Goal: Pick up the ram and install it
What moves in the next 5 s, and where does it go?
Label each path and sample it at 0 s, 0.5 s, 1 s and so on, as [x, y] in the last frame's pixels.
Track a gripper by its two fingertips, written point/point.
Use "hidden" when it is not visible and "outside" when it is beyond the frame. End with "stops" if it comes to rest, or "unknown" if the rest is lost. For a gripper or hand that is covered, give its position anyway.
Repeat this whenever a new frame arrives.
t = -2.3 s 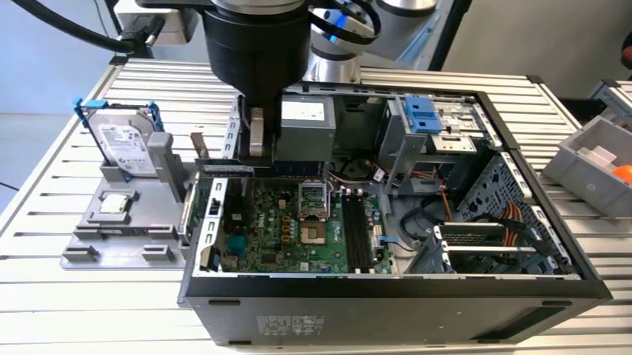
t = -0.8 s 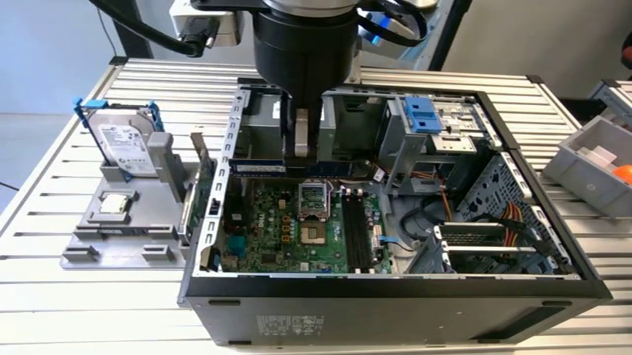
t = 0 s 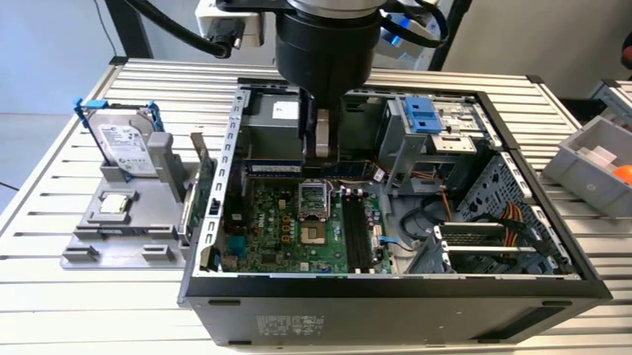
blue RAM module: [306, 169] [314, 169] [323, 170] [331, 169] [340, 168] [348, 167] [356, 166] [361, 164] [366, 160] [371, 154] [378, 150]
gripper: [312, 172]/[312, 172] [320, 172]/[320, 172] [329, 172]/[329, 172] [338, 172]/[338, 172] [346, 172]/[346, 172] [353, 170]/[353, 170] [360, 169]/[360, 169] [366, 167]/[366, 167] [371, 164]/[371, 164] [374, 157]/[374, 157] [377, 149]/[377, 149]

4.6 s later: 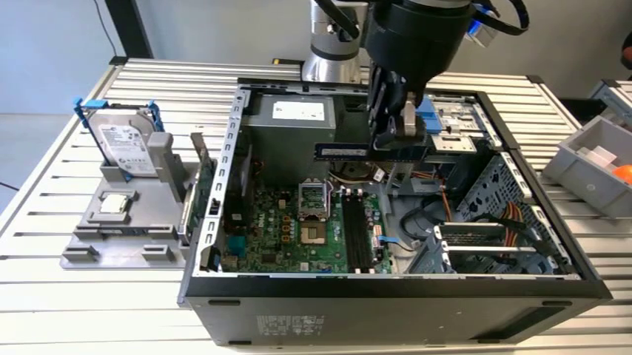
blue RAM module: [372, 153] [380, 149] [387, 145] [391, 143] [392, 142] stops
gripper: [374, 155]/[374, 155] [378, 148]/[378, 148] [389, 147]/[389, 147] [394, 147]/[394, 147] stops

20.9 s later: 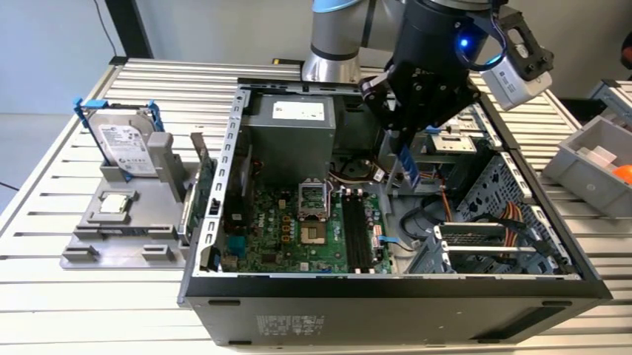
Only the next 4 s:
blue RAM module: [399, 147] [399, 148] [398, 148] [398, 149] [398, 150] [397, 152] [396, 155] [395, 158] [394, 161]
gripper: [398, 149]/[398, 149] [398, 150]/[398, 150] [397, 151]/[397, 151] [397, 151]/[397, 151] [397, 151]/[397, 151] [396, 153]/[396, 153] [395, 156]/[395, 156] [394, 159]/[394, 159] [393, 163]/[393, 163]

